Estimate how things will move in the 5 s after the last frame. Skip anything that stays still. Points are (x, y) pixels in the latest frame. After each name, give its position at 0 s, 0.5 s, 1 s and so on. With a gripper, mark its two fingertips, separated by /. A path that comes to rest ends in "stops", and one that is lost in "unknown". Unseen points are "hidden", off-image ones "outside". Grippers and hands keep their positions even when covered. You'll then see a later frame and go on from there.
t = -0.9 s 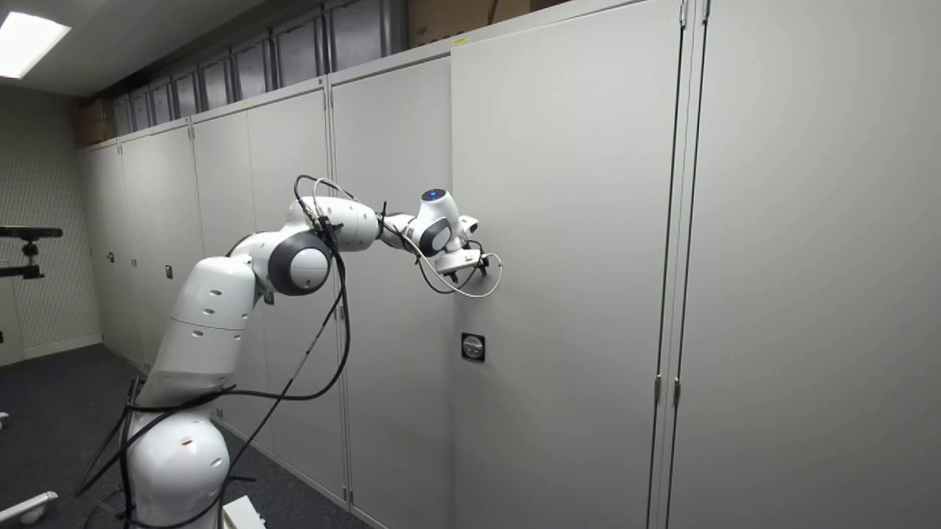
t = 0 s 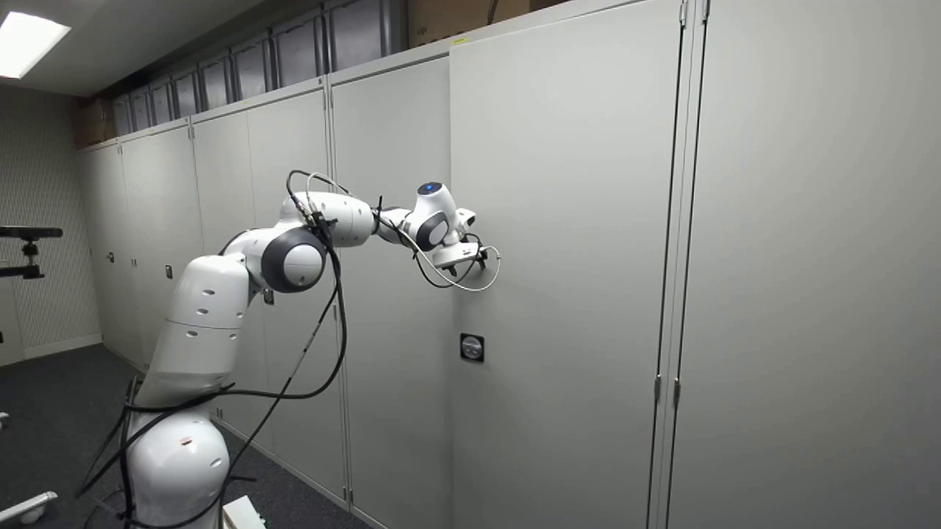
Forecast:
gripper: (484, 268)/(458, 275) (474, 275)/(448, 282) (462, 283)/(435, 290) (457, 301)/(430, 306) (462, 307)/(436, 312) (467, 310)/(441, 313) (469, 309)/(444, 311) (469, 309)/(444, 310) (469, 309)/(444, 310) (470, 312)/(445, 313) (476, 312)/(451, 313)

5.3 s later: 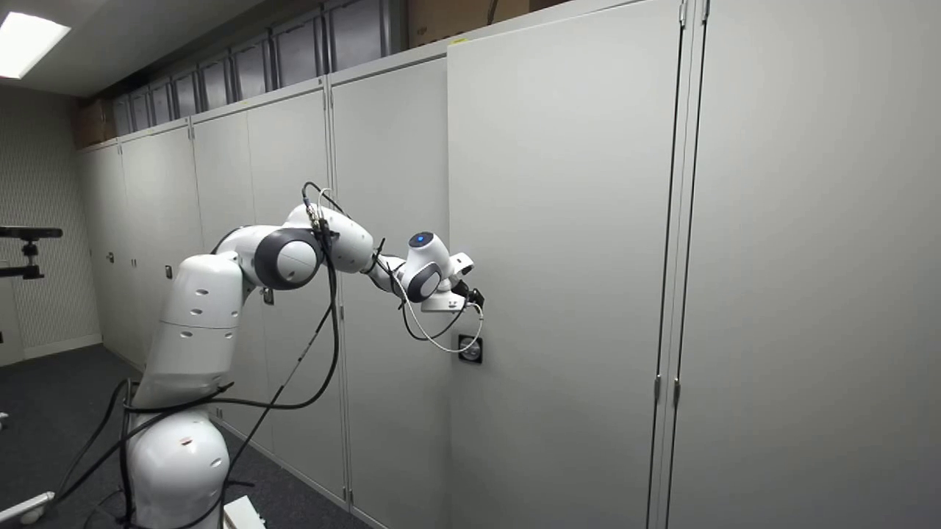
gripper: (481, 310)/(456, 311) (484, 306)/(460, 307) (487, 304)/(463, 304) (489, 303)/(466, 304) (494, 305)/(470, 306) (494, 305)/(470, 306) (492, 301)/(468, 303) (485, 299)/(461, 301) (474, 302)/(450, 305) (460, 309)/(434, 311) (443, 317)/(416, 317)

